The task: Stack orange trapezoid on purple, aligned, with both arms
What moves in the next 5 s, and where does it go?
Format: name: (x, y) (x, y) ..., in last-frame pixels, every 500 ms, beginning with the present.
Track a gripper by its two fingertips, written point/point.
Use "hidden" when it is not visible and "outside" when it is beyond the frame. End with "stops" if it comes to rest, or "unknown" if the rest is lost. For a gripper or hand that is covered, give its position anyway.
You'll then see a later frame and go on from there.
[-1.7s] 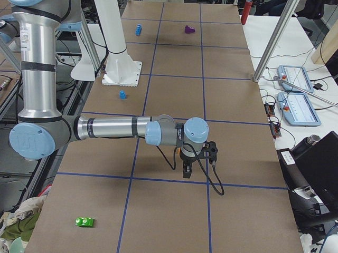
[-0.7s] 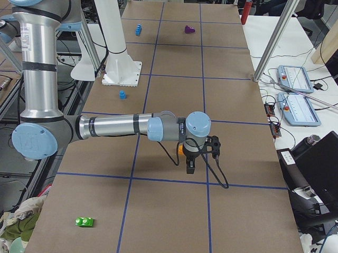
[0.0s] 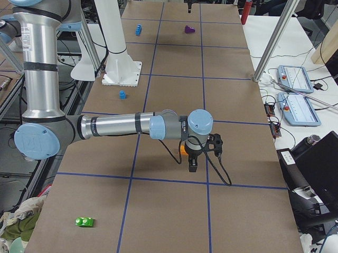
purple trapezoid block: (190, 30) (190, 30) (190, 30) (190, 30) (191, 33) (192, 36) (191, 48) (190, 62) (191, 71) (190, 74) (190, 75)
robot's left gripper: (189, 10)/(189, 14) (189, 22)/(189, 27) (188, 27)/(189, 32) (188, 29)/(188, 33) (188, 31)/(188, 33) (191, 34)/(191, 36) (191, 50)/(189, 52) (189, 62)/(187, 65) (189, 72)/(187, 74) (189, 74)/(186, 77) (193, 70)/(186, 77)

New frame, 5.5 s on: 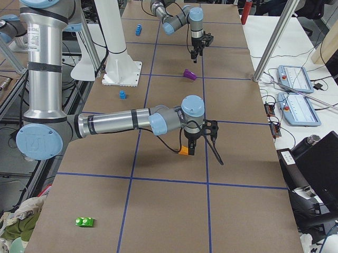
orange trapezoid block: (184, 151) (184, 151) (184, 151) (184, 151) (184, 150) (186, 143) (187, 136) (189, 117) (191, 90) (193, 66) (191, 66)
robot's left gripper: (201, 57)/(195, 63) (201, 51)/(196, 58) (201, 51)/(196, 57) (201, 51)/(196, 58) (201, 51)/(195, 58) (200, 51)/(195, 57) (199, 50)/(194, 56) (202, 41)/(197, 48) (205, 24)/(200, 30) (203, 10)/(198, 15) (202, 8)/(197, 13)
robot's right gripper: (193, 136)/(192, 152) (188, 136)/(187, 150) (185, 144)/(185, 158) (184, 145)/(184, 159) (184, 145)/(183, 158) (183, 147)/(183, 156) (184, 138)/(184, 143) (197, 108)/(196, 112) (200, 78)/(198, 81) (189, 65)/(186, 67) (186, 65)/(184, 67)

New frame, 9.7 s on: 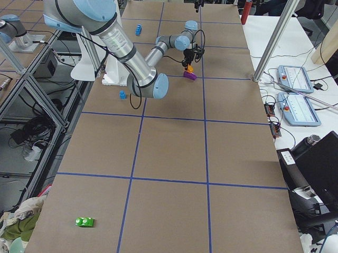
robot's left gripper: (202, 8)/(197, 13) (202, 8)/(197, 13) (201, 8)/(197, 13) (201, 8)/(196, 14) (201, 8)/(196, 14) (201, 8)/(196, 14) (201, 8)/(196, 14) (201, 3)/(196, 8) outside/(193, 1) outside/(187, 2) outside/(187, 1)
robot's right gripper: (188, 68)/(186, 71) (188, 69)/(186, 71) (188, 69)/(186, 71) (187, 71)/(185, 73) (187, 71)/(185, 73) (189, 68)/(186, 72) (195, 60)/(189, 68) (203, 63)/(199, 72) (210, 104)/(212, 116) (199, 140)/(201, 156) (189, 152)/(190, 169)

